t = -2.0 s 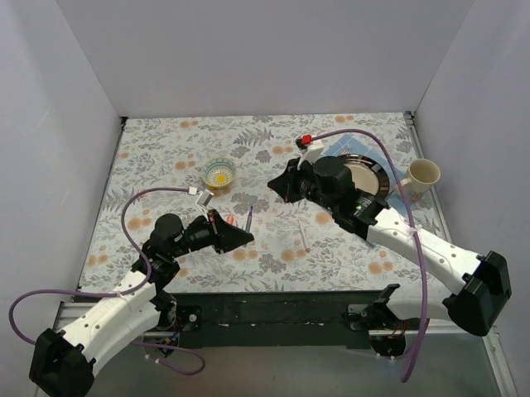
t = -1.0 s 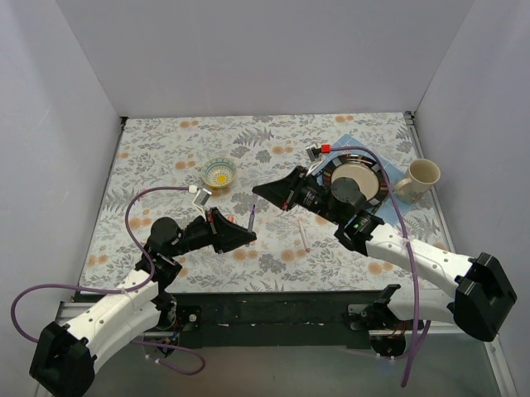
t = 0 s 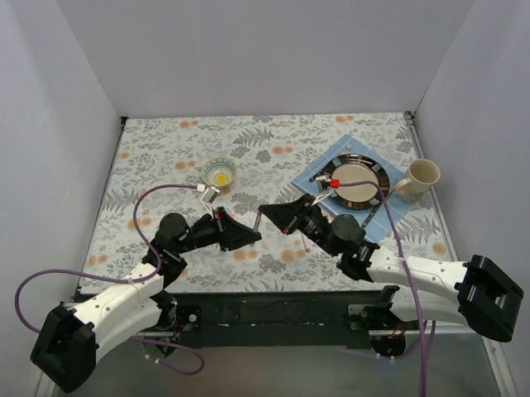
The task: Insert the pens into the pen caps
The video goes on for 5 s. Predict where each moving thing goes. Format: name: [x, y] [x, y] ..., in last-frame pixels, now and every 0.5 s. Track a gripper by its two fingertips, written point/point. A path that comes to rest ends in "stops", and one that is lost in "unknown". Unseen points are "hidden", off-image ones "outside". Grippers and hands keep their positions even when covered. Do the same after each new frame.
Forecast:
purple pen: [256, 227] [259, 223] [259, 221] [248, 194] [252, 210] [253, 220] [253, 221] [255, 224] [252, 221] [246, 219] [247, 227]
purple pen cap: [260, 211] [262, 208] [261, 208] [245, 179] [251, 195] hidden hidden hidden [253, 203] [248, 204] [248, 213]
robot's left gripper: [260, 232]/[260, 233] [263, 228]/[264, 229] [264, 226]/[266, 228] [256, 202]/[257, 203] [258, 220]/[259, 222] [259, 226]/[260, 228] [258, 224]/[260, 225] [260, 227]/[261, 229] [255, 230]/[256, 232] [243, 216]/[246, 216] [246, 248]/[250, 248]
robot's right gripper: [260, 207]/[260, 207] [262, 205]/[262, 205] [260, 209]/[260, 209] [255, 233]/[262, 228] [261, 205]/[278, 195] [243, 201]/[258, 190] [242, 198]/[242, 197] [248, 204]/[249, 204] [248, 207]/[249, 206] [261, 222]/[281, 211] [283, 228]/[306, 221]

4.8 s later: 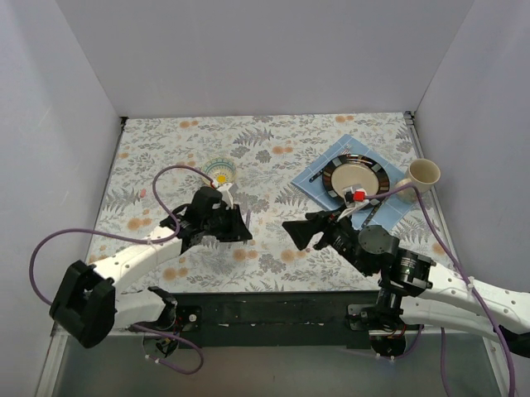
purple pen: [247, 227] hidden hidden [249, 238] stops
purple pen cap: [248, 213] hidden hidden hidden hidden [251, 226] stops
white pen with pink tip: [304, 236] [304, 236] [304, 236] [304, 236] [304, 236] [304, 236] [304, 236] [304, 236] [302, 235] [301, 227] [303, 222]
robot's left gripper: [248, 235]/[251, 235] [243, 251]/[247, 251] [245, 246]/[251, 246] [241, 242]/[250, 242] [195, 171]/[210, 167] [139, 181]/[151, 174] [178, 196]/[190, 189] [203, 198]/[212, 194] [232, 215]/[243, 210] [272, 221]/[286, 218] [258, 207]/[276, 203]
robot's right gripper: [283, 222]/[304, 215] [282, 230]/[304, 222] [282, 231]/[303, 224] [283, 231]/[304, 224] [284, 235]/[304, 226] [290, 237]/[309, 225] [303, 229]/[323, 223] [300, 238]/[308, 235] [301, 237]/[301, 237] [297, 229]/[297, 229] [302, 219]/[308, 214]

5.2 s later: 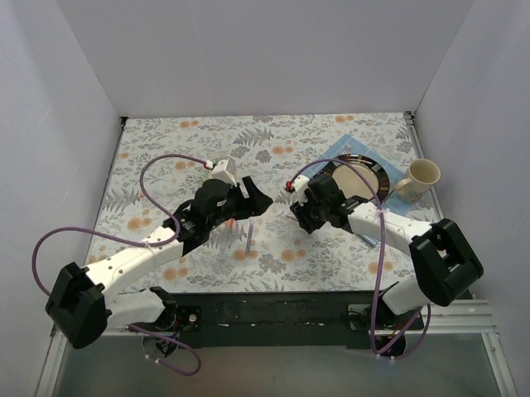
white pen with pink tip: [305, 222] [303, 224] [296, 227] [292, 231] [293, 233] [289, 235] [282, 234] stops
robot's left gripper: [253, 202]/[271, 199] [242, 210]/[260, 208] [240, 219]/[258, 214] [250, 221]/[267, 213] [260, 223]/[276, 216] [271, 224]/[287, 217] [281, 222]/[284, 221] [286, 220]/[288, 219] [256, 188]/[277, 186] [128, 177]/[149, 167] [135, 194]/[154, 189]
robot's right gripper: [300, 225]/[308, 217] [304, 225]/[310, 217] [297, 232]/[299, 231] [291, 234]/[293, 233] [295, 240]/[296, 239] [288, 237]/[290, 236] [279, 237]/[281, 236] [277, 240]/[278, 239] [274, 240]/[276, 238] stops

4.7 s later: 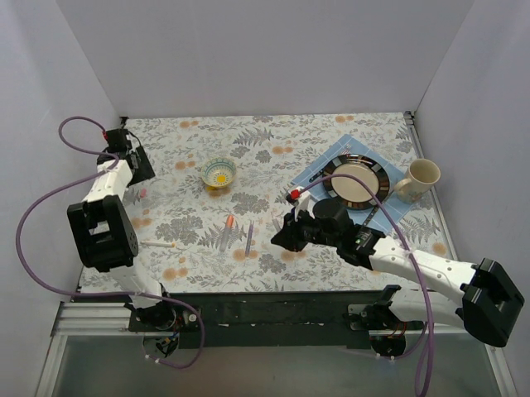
white pen with pink tip: [280, 233] [280, 233] [280, 233] [280, 232] [279, 230] [279, 229] [279, 230] [271, 231] [260, 230] [258, 225] [259, 225]
pink pen cap: [142, 193] [142, 193] [142, 193] hidden [147, 194] [148, 194] [173, 194] [216, 195] [253, 197] [254, 199] [255, 201]
robot's left gripper: [128, 185]/[147, 178] [135, 195]/[153, 191] [142, 192]/[152, 190] [146, 198]/[152, 197] [143, 198]/[150, 195] [145, 193]/[149, 191] [164, 203]/[167, 202] [229, 183]/[231, 183] [253, 196]/[254, 196] [254, 198]/[255, 199] [255, 200]/[256, 200]
robot's right gripper: [272, 239]/[273, 238] [272, 241]/[273, 239] [272, 241]/[273, 239] [273, 241]/[274, 239] [274, 241]/[275, 239] [275, 240]/[276, 238] [276, 243]/[278, 241] [262, 242]/[263, 241] [250, 242]/[251, 241] [248, 239]/[249, 237] [248, 238]/[249, 237]

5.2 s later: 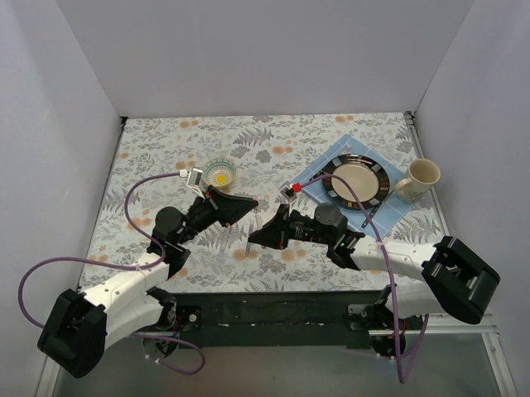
pink pen cap: [256, 201] [255, 201] [254, 200] [255, 203] [256, 208] [258, 211] [257, 215] [253, 218] [247, 214] [251, 210] [253, 205]
robot's left gripper: [255, 199]/[256, 200] [255, 198]/[256, 199] [254, 198]/[255, 199] [255, 201]/[256, 202] [257, 212]/[258, 213] [256, 208]/[261, 216] [260, 205]/[265, 212] [261, 216]/[261, 218] [254, 203]/[254, 205] [256, 204]/[256, 205] [261, 195]/[261, 195]
robot's right gripper: [248, 237]/[249, 236] [249, 240]/[249, 239] [249, 239]/[250, 238] [249, 239]/[250, 238] [250, 242]/[251, 241] [252, 240]/[252, 238] [251, 246]/[251, 245] [251, 251]/[251, 249] [247, 240]/[247, 239] [253, 239]/[253, 237] [254, 231]/[254, 229]

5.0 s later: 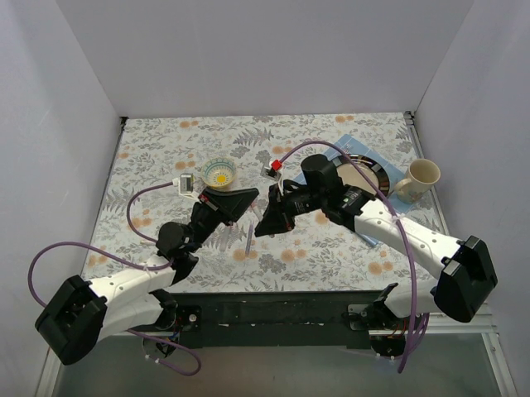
white pen with pink tip: [262, 219] [265, 217] [266, 217] [266, 205] [265, 196] [269, 195] [274, 196] [279, 198] [280, 206] stops
pink pen cap: [253, 204] hidden hidden hidden [261, 179] [266, 179] [273, 179] [278, 182] [279, 190] [280, 193] [273, 193]
robot's left gripper: [261, 194]/[261, 194] [267, 189]/[268, 189] [267, 194]/[268, 195] [263, 196]/[264, 198] [269, 192]/[278, 204] [268, 197]/[283, 212] [269, 194]/[287, 207] [261, 184]/[279, 196] [274, 182]/[287, 193] [282, 183]/[286, 188] [281, 189]/[282, 191]
robot's right gripper: [254, 230]/[254, 228] [253, 223]/[254, 222] [254, 226]/[254, 225] [252, 225]/[252, 223] [255, 208]/[254, 205] [256, 205]/[256, 202] [261, 207]/[261, 205] [267, 210]/[268, 207] [269, 221]/[268, 218] stops

